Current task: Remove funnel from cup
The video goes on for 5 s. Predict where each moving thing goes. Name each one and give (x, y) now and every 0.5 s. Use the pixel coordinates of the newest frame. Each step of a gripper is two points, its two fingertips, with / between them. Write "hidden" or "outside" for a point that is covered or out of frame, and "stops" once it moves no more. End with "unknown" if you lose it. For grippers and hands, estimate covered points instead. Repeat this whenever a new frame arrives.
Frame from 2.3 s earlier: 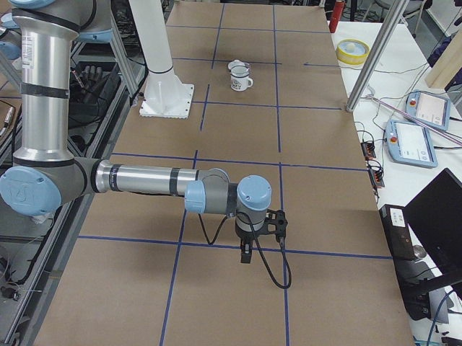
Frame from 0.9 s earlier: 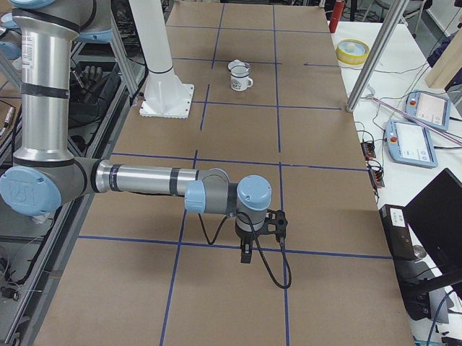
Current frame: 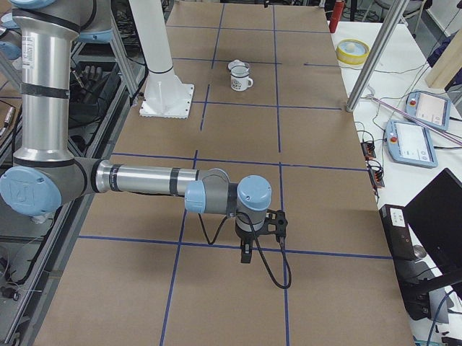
clear glass funnel: (240, 70) (240, 70) (240, 70) (240, 70) (240, 70) (242, 66) (243, 62) (248, 58) (271, 52) (283, 58) (294, 64)
robot's left gripper: (255, 8)/(264, 11) (250, 34)/(262, 37) (244, 54)/(257, 58) (241, 65)/(255, 69) (240, 71)/(252, 75) (241, 75)/(249, 77) (246, 74)/(247, 74) (257, 59)/(257, 59) (280, 52)/(280, 52) (298, 60)/(299, 59) (301, 62)/(302, 62)

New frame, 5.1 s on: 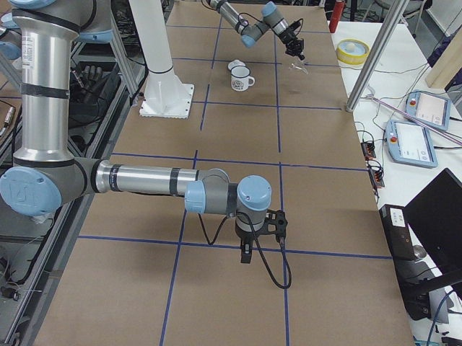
clear glass funnel: (297, 66) (294, 69) (293, 71) stops
robot's left gripper: (301, 62)/(302, 62) (297, 66)/(298, 65) (294, 68)/(294, 68) (294, 70)/(294, 70) (292, 71)/(298, 67) (280, 65)/(291, 60) (253, 54)/(263, 55) (235, 57)/(244, 62) (231, 59)/(240, 65) (231, 61)/(239, 66) (232, 63)/(237, 66)

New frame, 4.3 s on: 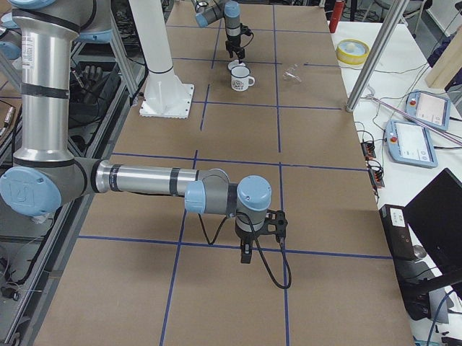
robot's left gripper: (231, 60)/(239, 66) (231, 62)/(238, 67) (232, 63)/(237, 66) (234, 60)/(238, 62) (231, 50)/(234, 52) (231, 55)/(235, 58) (233, 61)/(237, 64) (234, 64)/(238, 67) stops

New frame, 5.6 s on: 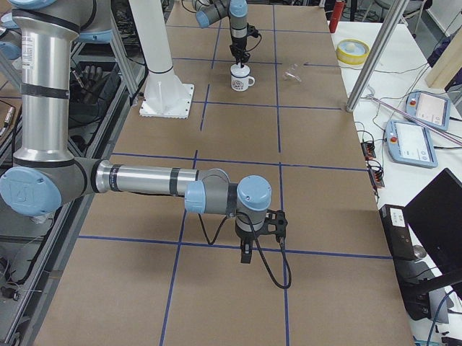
robot's left gripper: (237, 67)/(241, 70) (237, 67)/(242, 70) (242, 57)/(250, 65) (263, 27)/(268, 35) outside/(270, 7) outside stops

